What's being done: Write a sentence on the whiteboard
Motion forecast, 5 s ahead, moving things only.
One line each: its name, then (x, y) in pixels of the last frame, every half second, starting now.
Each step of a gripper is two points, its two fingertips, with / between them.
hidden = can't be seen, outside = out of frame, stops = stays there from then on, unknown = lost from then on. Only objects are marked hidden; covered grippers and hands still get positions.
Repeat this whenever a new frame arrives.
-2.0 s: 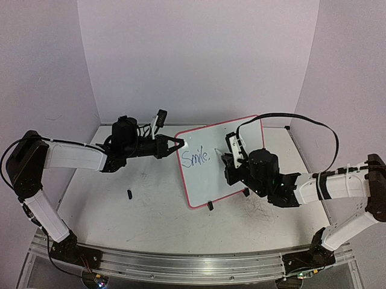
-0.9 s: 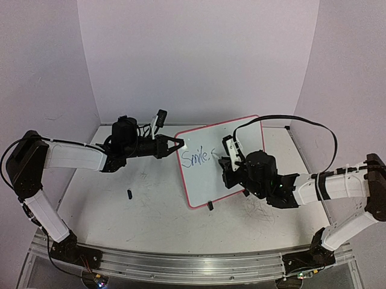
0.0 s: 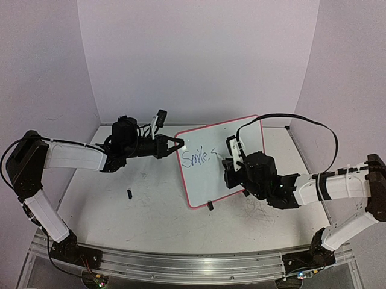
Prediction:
white marker pen: (224, 160) (222, 163) (230, 155) (232, 156) (230, 158) (228, 158) (227, 157) (225, 158) (225, 164) (225, 172) (226, 166)
right gripper: (222, 161)/(226, 158) (219, 163)/(223, 159) (228, 155)/(232, 152) (229, 157)/(233, 153) (228, 159)/(232, 155) (227, 158)/(230, 155) (225, 157)/(228, 154) (223, 158)/(227, 155) (223, 164)/(226, 161) (223, 172)/(226, 168) (223, 166)/(227, 163)

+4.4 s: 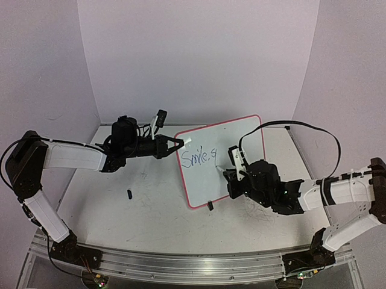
white marker pen: (225, 173) (226, 167) (226, 162) (227, 158) (226, 160) (230, 159) (234, 158) (232, 158) stops
right gripper: (223, 173)/(226, 169) (223, 167)/(227, 164) (224, 162)/(227, 158) (224, 158)/(227, 155) (224, 161)/(227, 157) (228, 160)/(231, 156) (231, 158)/(235, 155) (230, 158)/(233, 155) (229, 159)/(232, 155) stops

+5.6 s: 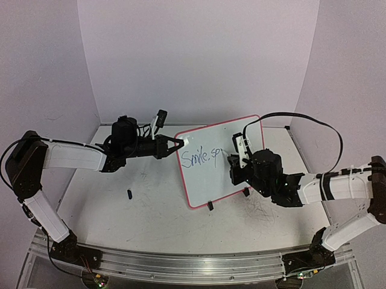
white marker pen: (230, 157) (229, 163) (231, 160) (232, 157) (233, 155) (233, 158) (235, 159) (234, 157) (233, 160) (236, 159) (239, 156)
right gripper: (227, 158)/(231, 154) (227, 163)/(230, 159) (228, 160)/(232, 156) (230, 157)/(233, 153) (231, 155)/(234, 152) (231, 157)/(234, 154) (232, 158)/(236, 155) (231, 157)/(235, 154) (231, 160)/(235, 157) (233, 159)/(237, 156) (237, 156)/(240, 153)

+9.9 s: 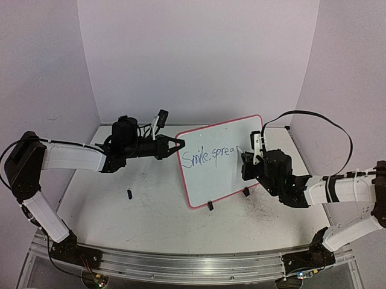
white marker pen: (244, 155) (243, 155) (243, 158) (243, 155) (242, 149) (243, 153) (246, 158) (251, 156) (254, 156) stops
right gripper: (241, 154)/(245, 151) (240, 155)/(244, 152) (240, 158)/(244, 155) (240, 155)/(244, 152) (239, 149)/(243, 146) (240, 153)/(244, 150) (243, 158)/(247, 155) (248, 156)/(252, 153) (251, 156)/(255, 153) stops

